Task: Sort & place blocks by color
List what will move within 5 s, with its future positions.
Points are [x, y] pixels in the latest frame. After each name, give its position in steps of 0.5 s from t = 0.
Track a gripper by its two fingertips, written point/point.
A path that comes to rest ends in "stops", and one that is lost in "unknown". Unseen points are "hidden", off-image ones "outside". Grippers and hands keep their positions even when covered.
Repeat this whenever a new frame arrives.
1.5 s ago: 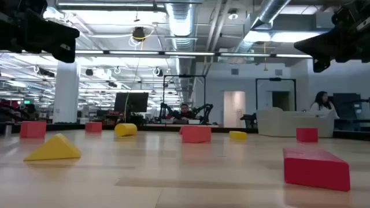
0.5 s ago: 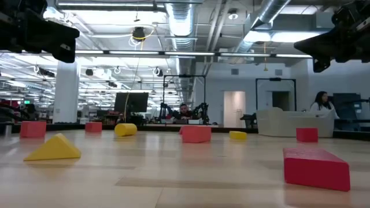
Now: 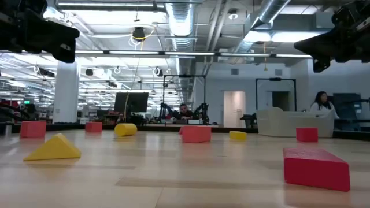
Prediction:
robot's right gripper: [296, 49]/[295, 50] [296, 49]/[295, 50] [296, 49]/[295, 50] [296, 49]/[295, 50] [296, 49]/[295, 50] [296, 49]/[295, 50] [296, 49]/[295, 50] [296, 47]/[295, 48] [296, 40]/[295, 42] outside/[304, 2] outside/[294, 1]

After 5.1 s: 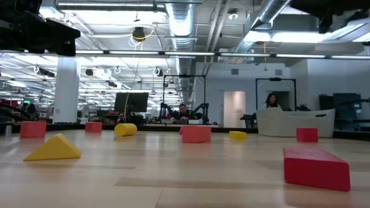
dark red block: [307, 135] [307, 135] [307, 135] [307, 135] [307, 135] [307, 133] [306, 126] [305, 119] [303, 107] [317, 63] [342, 25]
robot's right gripper: [290, 5]/[289, 7] [277, 47]/[281, 52] [296, 106]/[301, 105] [305, 125]/[310, 121] [301, 126]/[307, 127] [309, 132]/[310, 131] [307, 142]/[307, 138] [306, 134]/[306, 133] [301, 109]/[301, 111] [309, 66]/[304, 74] outside

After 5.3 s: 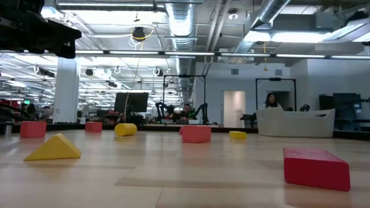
robot's left gripper: [79, 35]/[79, 35] [79, 35]/[79, 35] [79, 35]/[79, 35] [79, 35]/[79, 35] [79, 35]/[79, 35] [79, 31]/[79, 31] [80, 35]/[80, 35] [81, 36]/[81, 36] [81, 36]/[81, 36] [82, 37]/[82, 37] [97, 35]/[97, 35]
robot's right gripper: outside outside outside outside outside outside outside outside/[235, 6] [243, 42]/[235, 50] [269, 33]/[263, 38] [273, 28]/[269, 32]

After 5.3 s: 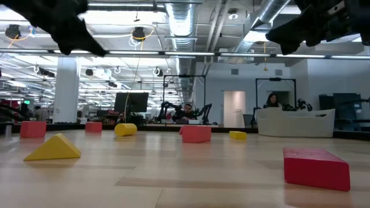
small red block: [93, 127] [93, 127] [93, 127] [93, 127] [91, 126] [89, 124] [72, 74] hidden hidden hidden hidden
robot's left gripper: [105, 58]/[105, 57] [101, 88]/[107, 90] [89, 112]/[96, 115] [97, 120]/[103, 124] [95, 130]/[98, 132] [93, 126]/[93, 126] [84, 77]/[84, 77] outside outside outside outside
robot's right gripper: [270, 34]/[266, 37] [269, 35]/[265, 38] [270, 35]/[266, 39] [270, 36]/[266, 39] [271, 41]/[267, 45] [271, 41]/[267, 45] [271, 41]/[267, 44] [269, 35]/[266, 39] [270, 34]/[266, 37] [271, 26]/[267, 30] [271, 26]/[267, 30]

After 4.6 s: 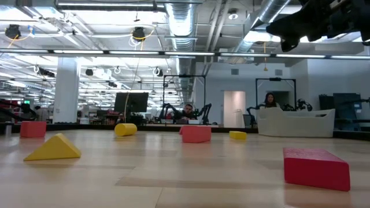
flat yellow block: [238, 135] [238, 135] [238, 135] [238, 135] [238, 135] [238, 135] [238, 135] [238, 135] [239, 135] [244, 133] [247, 114]
robot's left gripper: outside outside outside [95, 28]/[96, 24] [141, 31]/[143, 28] [155, 22]/[156, 18] [145, 28]/[146, 24] [143, 31]/[144, 27] stops
robot's right gripper: [271, 26]/[267, 31] [271, 26]/[267, 30] [271, 26]/[267, 30] [269, 28]/[265, 32] [260, 58]/[259, 61] [246, 91]/[248, 93] [229, 107]/[232, 108] [223, 127]/[239, 131] [229, 142]/[246, 142] [239, 142]/[245, 142] [231, 111]/[235, 112]

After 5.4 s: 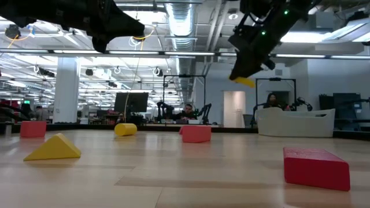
flat yellow block: [244, 81] [273, 88] [285, 102] [297, 116] hidden hidden hidden hidden hidden hidden hidden
robot's left gripper: [143, 31]/[144, 27] [143, 31]/[144, 28] [143, 31]/[144, 28] [143, 31]/[144, 28] [143, 31]/[144, 28] [142, 41]/[142, 37] [142, 40]/[143, 36] [142, 37]/[143, 32] [144, 27]/[145, 22] [144, 31]/[145, 26] [143, 20]/[143, 14]
robot's right gripper: [232, 79]/[236, 80] [260, 89]/[265, 88] [280, 105]/[285, 104] [283, 118]/[289, 118] [280, 117]/[290, 117] [250, 92]/[256, 93] [250, 82]/[253, 82] [249, 87]/[252, 86] [244, 85]/[247, 85] [242, 82]/[245, 82] [241, 81]/[244, 81]

